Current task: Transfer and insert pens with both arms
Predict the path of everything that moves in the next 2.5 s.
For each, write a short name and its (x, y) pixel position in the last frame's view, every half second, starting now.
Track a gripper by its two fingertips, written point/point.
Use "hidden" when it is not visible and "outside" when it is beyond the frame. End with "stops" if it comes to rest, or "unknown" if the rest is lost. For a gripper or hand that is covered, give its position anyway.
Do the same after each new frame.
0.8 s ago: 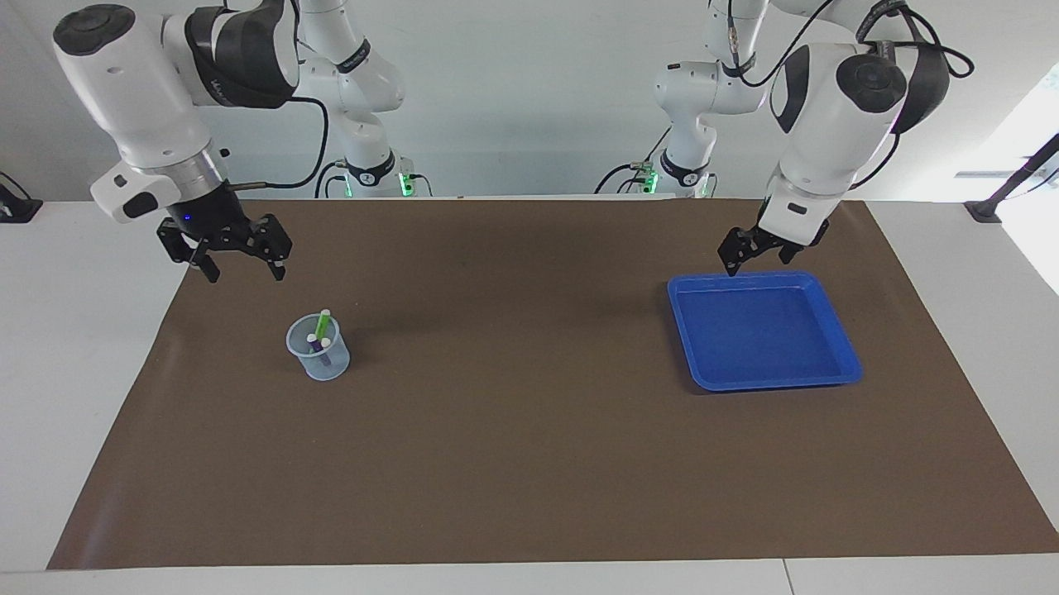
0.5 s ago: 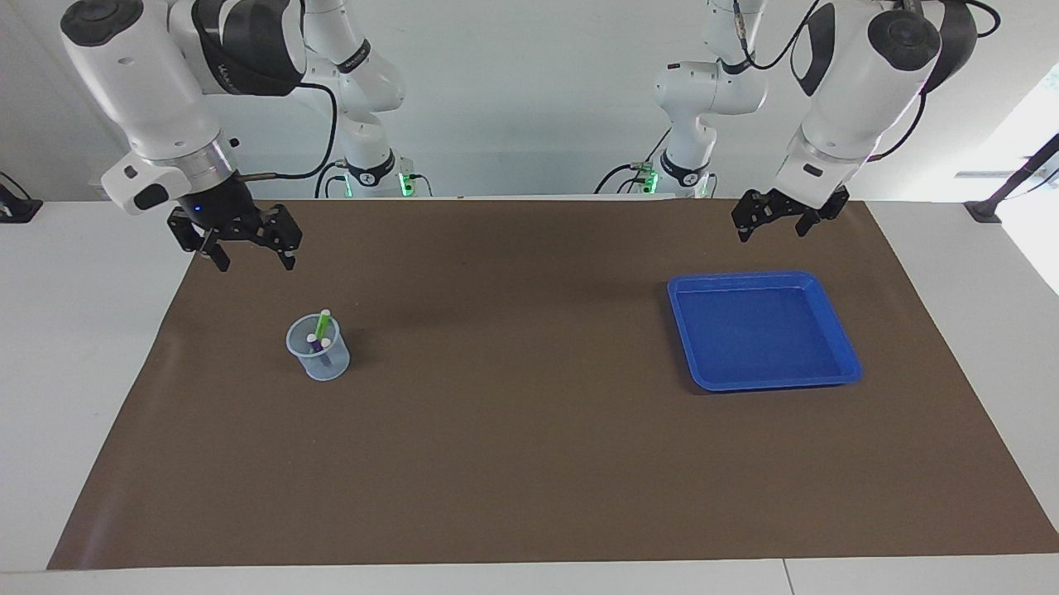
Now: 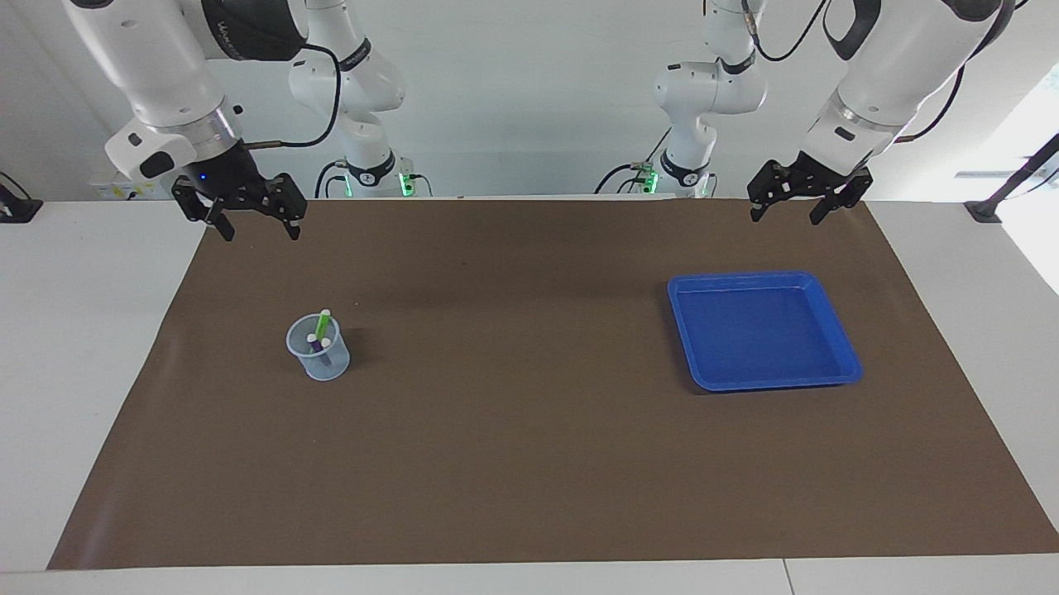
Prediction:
robot's right gripper: (232, 235)/(294, 234) (252, 227)/(312, 229) (257, 227)/(317, 230) (252, 227)/(312, 230) (237, 226)/(297, 231) (224, 225)/(285, 230)

